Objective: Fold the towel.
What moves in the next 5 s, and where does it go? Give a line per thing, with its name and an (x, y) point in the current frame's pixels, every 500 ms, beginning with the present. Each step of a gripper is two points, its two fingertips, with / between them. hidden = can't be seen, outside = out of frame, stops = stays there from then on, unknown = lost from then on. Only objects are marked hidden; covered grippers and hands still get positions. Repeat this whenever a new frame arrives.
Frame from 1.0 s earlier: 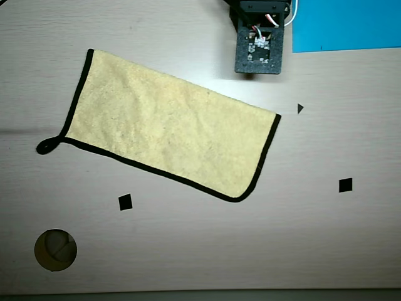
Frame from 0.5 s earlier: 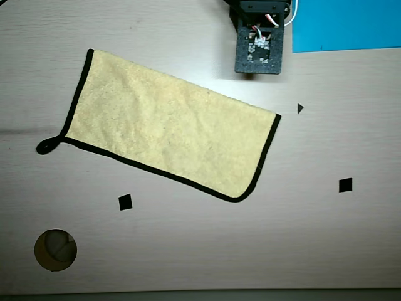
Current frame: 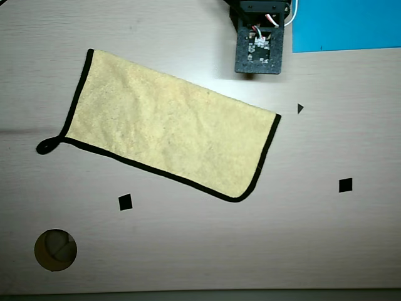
yellow towel with black trim: (169, 125) (169, 125) (169, 125) (169, 125) (169, 125) (169, 126) (169, 128) (168, 129) (172, 134) (178, 139) (188, 144)
gripper: (245, 34)/(245, 34) (219, 48)/(219, 48) (158, 26)/(156, 40) (129, 50)/(113, 75) (114, 54)/(95, 78) (117, 66)/(104, 86) (107, 74)/(107, 75) (103, 85)/(103, 85) (120, 97)/(120, 97) (141, 114)/(141, 114) (159, 124)/(159, 124)

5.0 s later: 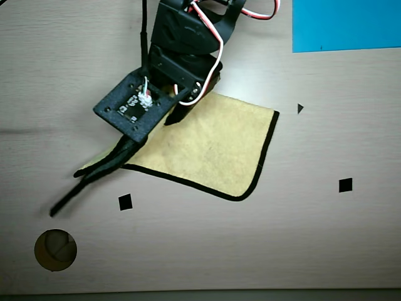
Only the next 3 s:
yellow towel with black trim: (188, 144) (203, 153) (214, 150) (217, 145) (221, 142) stops
gripper: (159, 124)/(159, 124) (203, 135)/(203, 135) (234, 145)/(234, 145) (242, 119)/(242, 119) (254, 115)/(262, 117) (261, 116)/(281, 120) (226, 95)/(240, 102)

